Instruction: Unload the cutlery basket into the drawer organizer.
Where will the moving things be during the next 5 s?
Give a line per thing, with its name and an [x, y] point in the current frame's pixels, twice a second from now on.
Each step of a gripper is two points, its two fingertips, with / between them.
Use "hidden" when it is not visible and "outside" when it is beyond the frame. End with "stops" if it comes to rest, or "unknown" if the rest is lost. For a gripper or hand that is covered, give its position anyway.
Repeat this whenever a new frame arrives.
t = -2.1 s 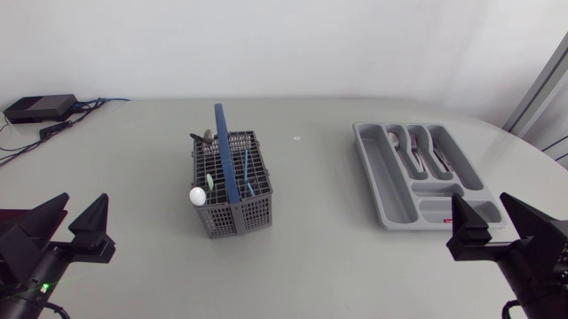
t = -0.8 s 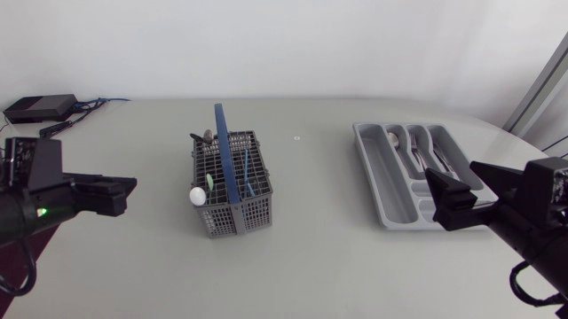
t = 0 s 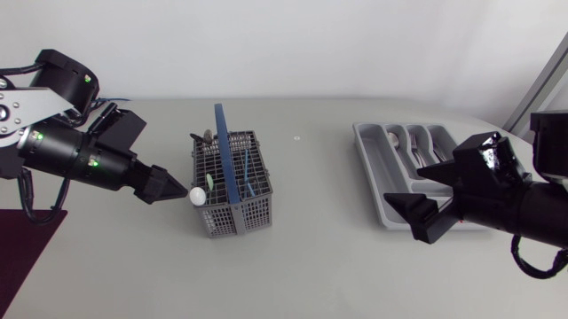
white plastic spoon: [202, 206] [202, 206] [202, 206] [203, 201] [188, 173] [213, 181] [266, 212] [289, 210] [286, 205] [283, 206] [282, 210]
robot's left gripper: [168, 191]/[192, 204] [192, 197]/[203, 204] [200, 204]/[204, 207] [200, 198]/[203, 199] [181, 170]/[183, 172] [197, 179]/[198, 183] [260, 212]/[260, 218] [282, 205]/[281, 209] [273, 197]/[272, 201] [270, 198]/[268, 201] [279, 165]/[271, 174]
robot's right gripper: [382, 199]/[417, 174] [369, 206]/[403, 178] [368, 203]/[402, 175] [368, 203]/[402, 175] [364, 208]/[397, 177] [346, 220]/[375, 173] [308, 258]/[322, 201] [296, 241]/[300, 196] [286, 233]/[287, 216] [279, 220]/[279, 215] [279, 219]/[279, 219]

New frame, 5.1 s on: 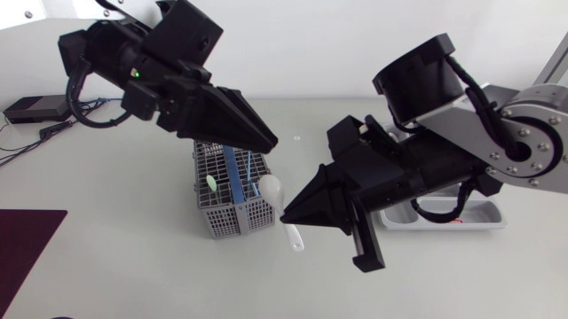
white plastic spoon: [281, 211] [359, 206] [415, 202] [435, 210] [446, 218] stops
robot's left gripper: [276, 150]/[266, 159] [189, 124]/[182, 136] [179, 163]/[185, 175] [180, 169]/[186, 180] [179, 172]/[185, 183] [177, 174]/[183, 187] [179, 188]/[185, 204] [182, 198]/[187, 220] [184, 194]/[190, 221] [184, 190]/[190, 221] [183, 192]/[190, 226]
robot's right gripper: [280, 222]/[280, 222] [362, 209]/[362, 209] [414, 207]/[414, 207] [446, 209]/[446, 209] [446, 225]/[448, 214] [443, 226]/[452, 192] [354, 198]/[370, 159] [276, 214]/[290, 175] [252, 202]/[259, 181] [251, 194]/[252, 191] [251, 172]/[251, 172]

